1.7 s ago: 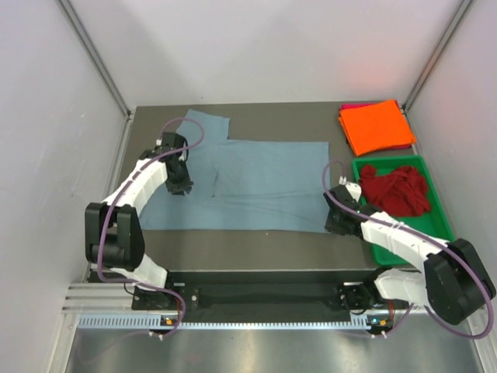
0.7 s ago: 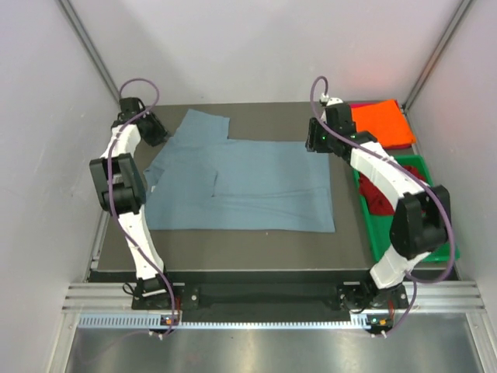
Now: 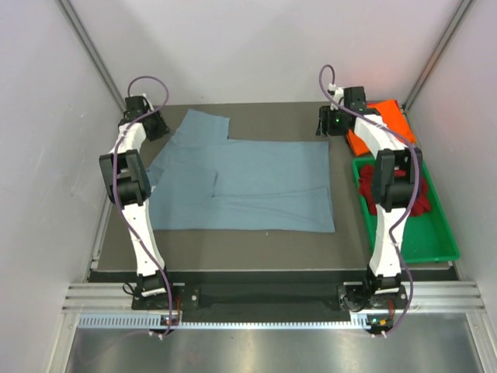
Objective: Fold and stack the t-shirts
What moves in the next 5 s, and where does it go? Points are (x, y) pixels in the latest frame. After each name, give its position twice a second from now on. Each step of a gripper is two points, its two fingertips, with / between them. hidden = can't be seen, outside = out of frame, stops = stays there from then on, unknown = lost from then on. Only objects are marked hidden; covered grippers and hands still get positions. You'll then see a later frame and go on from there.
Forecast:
blue-grey t-shirt: (234, 182) (234, 182) (234, 182) (234, 182) (234, 181) (234, 181) (234, 182) (234, 187) (234, 191) stops
robot's left gripper: (163, 136)/(170, 132) (172, 135)/(178, 133) (179, 135)/(179, 135) (179, 135)/(179, 135) (176, 133)/(176, 133) (171, 132)/(171, 132) (165, 137)/(165, 137) (158, 148)/(158, 148) (151, 161)/(151, 161) (152, 178)/(152, 178) (137, 179)/(140, 177)
robot's right gripper: (317, 135)/(328, 134) (322, 139)/(332, 138) (322, 147)/(331, 146) (322, 146)/(326, 145) (324, 144)/(324, 144) (324, 141)/(324, 141) (327, 148)/(327, 148) (329, 157)/(329, 157) (328, 165)/(328, 165) (326, 171)/(326, 171) (328, 179)/(332, 180)

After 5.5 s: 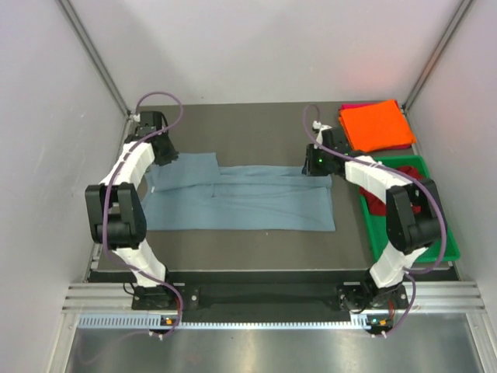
robot's left gripper: (171, 161)/(174, 159) (161, 156)/(169, 152) (166, 153)/(172, 151) (171, 152)/(171, 152) (170, 149)/(170, 149) (164, 169)/(164, 169) (153, 191)/(153, 191) (149, 200)/(149, 200) (147, 198)/(147, 198) (146, 205)/(147, 204) (148, 181)/(153, 178)
robot's right gripper: (303, 172)/(308, 172) (272, 160)/(276, 159) (270, 162)/(276, 161) (272, 163)/(278, 162) (274, 164)/(279, 163) (279, 169)/(285, 168) (281, 173)/(287, 172) (287, 173)/(293, 173) (316, 177)/(319, 177) (325, 193)/(326, 193) (326, 185)/(329, 185)

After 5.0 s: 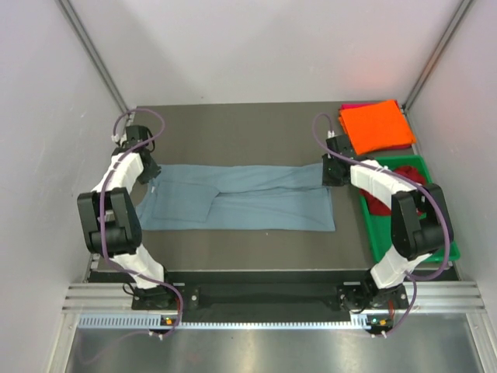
robot's left gripper: (148, 181)/(153, 177) (151, 172)/(157, 169) (154, 166)/(157, 164) (156, 163)/(156, 163) (155, 161)/(155, 161) (152, 159)/(152, 159) (146, 157)/(152, 152) (134, 165)/(141, 159) (152, 205)/(157, 199) (156, 212)/(160, 207) (156, 204)/(156, 204)
robot's right gripper: (326, 184)/(329, 184) (327, 180)/(332, 180) (326, 173)/(333, 174) (323, 166)/(330, 167) (322, 168)/(327, 169) (327, 165)/(327, 165) (327, 162)/(330, 163) (330, 160)/(336, 162) (320, 169)/(326, 171) stops

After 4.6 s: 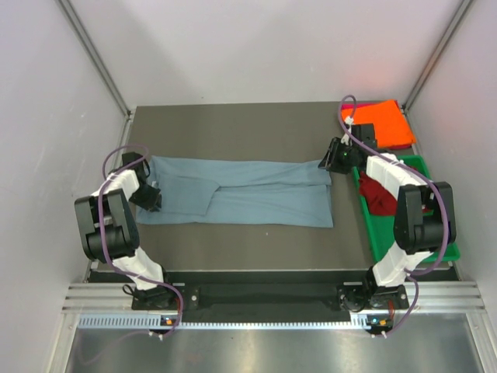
robot's left gripper: (157, 210)/(159, 207) (154, 202)/(154, 202) (147, 201)/(147, 201) (148, 203)/(148, 203) (149, 205)/(149, 205) (146, 202)/(146, 202) (142, 207)/(147, 202) (153, 171)/(157, 166) (165, 166)/(168, 161) (157, 165)/(160, 160) (156, 165)/(159, 160)
robot's right gripper: (319, 167)/(326, 169) (321, 172)/(327, 173) (323, 173)/(326, 174) (325, 179)/(329, 180) (328, 183)/(328, 183) (330, 175)/(330, 175) (327, 182)/(332, 183) (320, 164)/(328, 166) (324, 169)/(326, 170) (327, 170)/(327, 170) (327, 172)/(327, 172)

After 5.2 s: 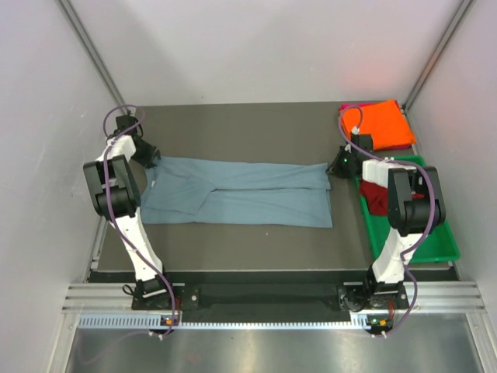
robot's left gripper: (155, 165)/(159, 159) (152, 165)/(155, 160) (154, 163)/(157, 159) (156, 160)/(156, 160) (156, 158)/(156, 158) (138, 162)/(142, 157) (143, 192)/(146, 187) (149, 207)/(154, 198) (145, 209)/(150, 201) (148, 203)/(148, 203) (147, 196)/(147, 196)
robot's right gripper: (327, 172)/(327, 172) (327, 172)/(327, 172) (327, 172)/(327, 172) (328, 170)/(328, 170) (327, 167)/(327, 167) (328, 170)/(331, 171) (303, 170)/(307, 171) (295, 172)/(298, 173) (289, 175)/(293, 175) (284, 177)/(288, 177) (239, 186)/(247, 182)

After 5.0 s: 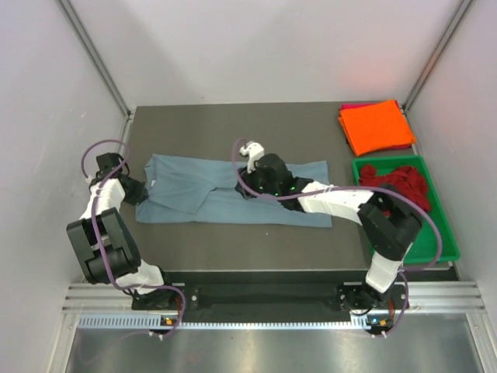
robot's left gripper: (147, 196)/(147, 196) (153, 195)/(153, 195) (152, 185)/(152, 185) (153, 186)/(153, 186) (153, 185)/(153, 185) (153, 185)/(153, 185) (153, 185)/(153, 185) (153, 185)/(153, 185) (153, 185)/(153, 185) (154, 184)/(154, 184) (148, 181)/(148, 181)
robot's right gripper: (236, 187)/(243, 183) (197, 202)/(202, 196) (189, 209)/(193, 203) (188, 218)/(191, 212) (189, 217)/(192, 211) (188, 217)/(192, 211) (189, 216)/(192, 211) (187, 209)/(190, 205) (187, 210)/(190, 205) (189, 209)/(189, 208) (189, 205)/(189, 205)

